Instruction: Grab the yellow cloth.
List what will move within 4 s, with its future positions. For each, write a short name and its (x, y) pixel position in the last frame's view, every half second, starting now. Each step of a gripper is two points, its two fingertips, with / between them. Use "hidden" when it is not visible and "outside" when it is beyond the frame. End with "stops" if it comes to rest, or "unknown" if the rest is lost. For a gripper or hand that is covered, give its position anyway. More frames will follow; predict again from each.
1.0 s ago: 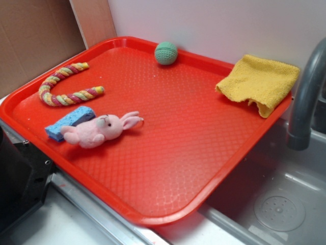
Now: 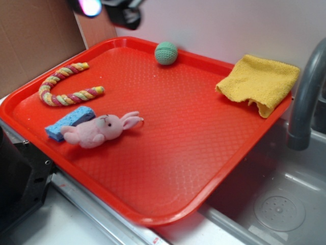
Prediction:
yellow cloth: (259, 83) (259, 83) (259, 83) (259, 83) (259, 84) (255, 87) (237, 87) (201, 74) (163, 53)
black robot gripper: (127, 28)/(83, 13) (164, 46)/(126, 24) (201, 65)/(169, 36) (237, 84)/(213, 47) (266, 111)/(246, 71) (270, 118)/(253, 89) (247, 110)/(236, 97) (212, 86)/(204, 78) (179, 50)/(169, 42)

